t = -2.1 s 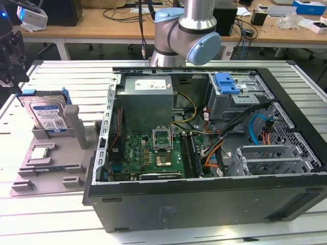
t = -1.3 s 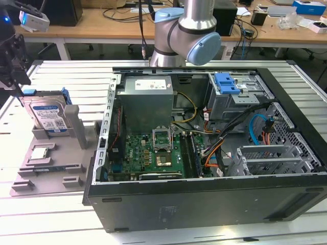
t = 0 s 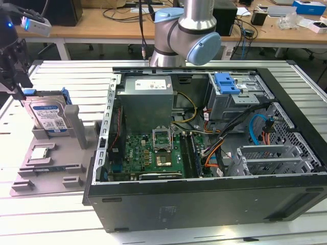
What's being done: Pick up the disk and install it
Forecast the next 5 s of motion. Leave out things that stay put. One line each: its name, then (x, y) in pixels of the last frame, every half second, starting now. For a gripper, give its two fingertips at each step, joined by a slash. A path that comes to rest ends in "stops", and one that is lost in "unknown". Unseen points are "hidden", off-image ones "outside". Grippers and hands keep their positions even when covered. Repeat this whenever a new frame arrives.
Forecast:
robot gripper: (19, 99)/(28, 87) (20, 100)/(28, 88) (21, 101)/(29, 89) (22, 102)/(30, 90) (23, 101)/(31, 90) (24, 101)/(33, 89) (27, 101)/(35, 90) (35, 106)/(42, 94) (37, 109)/(44, 97) (38, 111)/(45, 100) (39, 109)/(43, 102)

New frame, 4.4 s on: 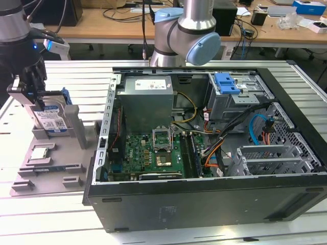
hard disk in blue caddy: (50, 113) (50, 113) (50, 113) (50, 113) (49, 111) (48, 109) (47, 107) (46, 105) (44, 102) (43, 99) (41, 96)
robot gripper: (38, 111)/(45, 99) (39, 110)/(43, 102) (39, 109)/(42, 103) (39, 109)/(42, 103) (38, 107)/(41, 100) (37, 105)/(40, 98) (36, 102)/(39, 96) (34, 100)/(38, 93) (33, 97)/(36, 90) (31, 93)/(35, 87) (29, 90)/(33, 83)

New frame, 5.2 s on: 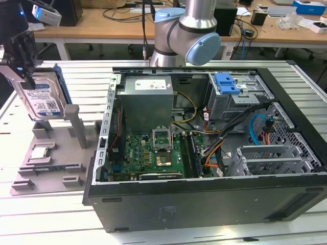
hard disk in blue caddy: (41, 94) (40, 91) (38, 88) (37, 85) (36, 81) (34, 76) (32, 71) (30, 66) (29, 61) (27, 56) (25, 50)
robot gripper: (29, 89)/(33, 82) (27, 85)/(31, 79) (25, 81)/(29, 75) (23, 78)/(28, 71) (21, 73)/(26, 67) (19, 68)/(24, 62) (16, 62)/(21, 56) (14, 57)/(19, 51) (11, 51)/(16, 45) (9, 46)/(14, 40) (5, 40)/(11, 34)

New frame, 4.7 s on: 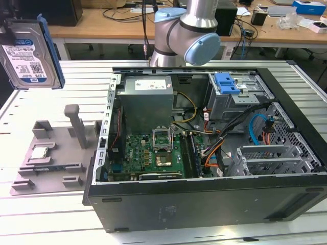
hard disk in blue caddy: (27, 55) (24, 47) (23, 42) (21, 38) (20, 34) (18, 30) (16, 26) (15, 21) (19, 21) (23, 21) (28, 21)
robot gripper: (8, 44)/(13, 38) (4, 36)/(10, 31) (2, 30)/(7, 25) (0, 26)/(5, 20) outside outside outside outside outside outside outside

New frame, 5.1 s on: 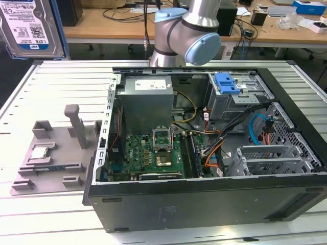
hard disk in blue caddy: (29, 21) (35, 21) (45, 21) (53, 21) (61, 21) (70, 21) (81, 21) (92, 21) (100, 21) (110, 21) (120, 21)

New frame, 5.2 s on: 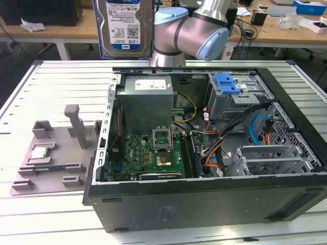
hard disk in blue caddy: (124, 21) (135, 21) (145, 21) (156, 21) (169, 21) (177, 21) (185, 21) (194, 21) (201, 21) (205, 22) (207, 26)
robot gripper: outside outside outside (149, 3)/(150, 0) (162, 3)/(162, 0) (172, 4)/(172, 0) (180, 4)/(180, 0) (190, 4)/(188, 0) (197, 4)/(195, 0) (202, 5)/(200, 1) (205, 9)/(203, 5)

